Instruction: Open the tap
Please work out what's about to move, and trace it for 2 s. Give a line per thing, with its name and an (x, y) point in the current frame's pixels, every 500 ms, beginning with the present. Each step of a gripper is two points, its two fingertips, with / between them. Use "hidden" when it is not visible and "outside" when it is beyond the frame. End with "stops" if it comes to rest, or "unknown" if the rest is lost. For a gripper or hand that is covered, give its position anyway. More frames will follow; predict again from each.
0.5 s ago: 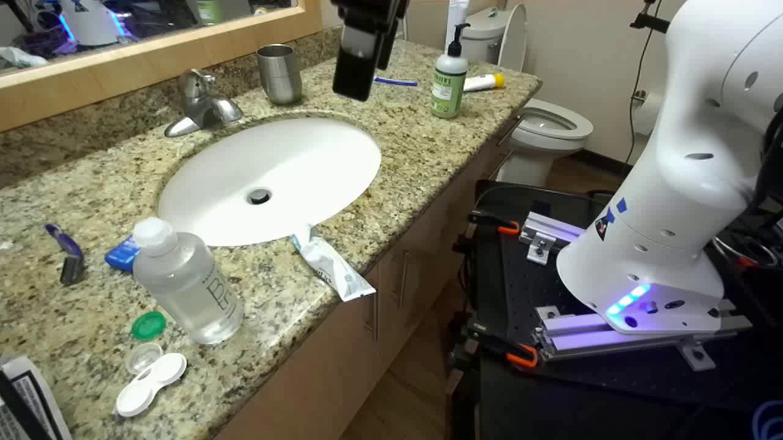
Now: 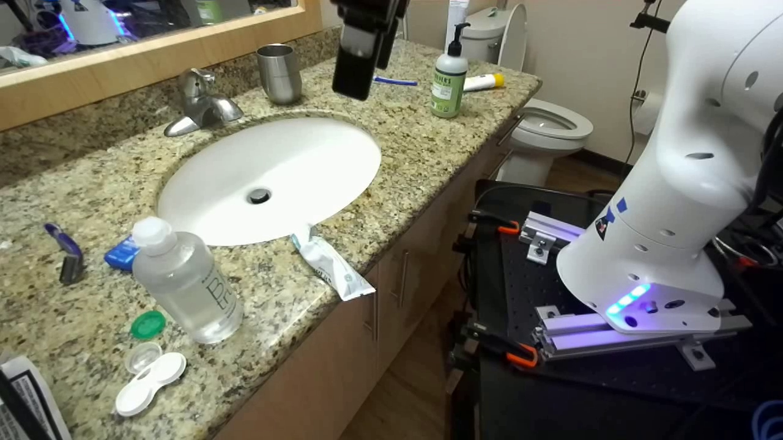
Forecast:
black robot gripper: (350, 98)/(378, 67) (277, 82)/(329, 65) (261, 70)/(310, 53) (246, 60)/(291, 41) (197, 83)/(235, 59)

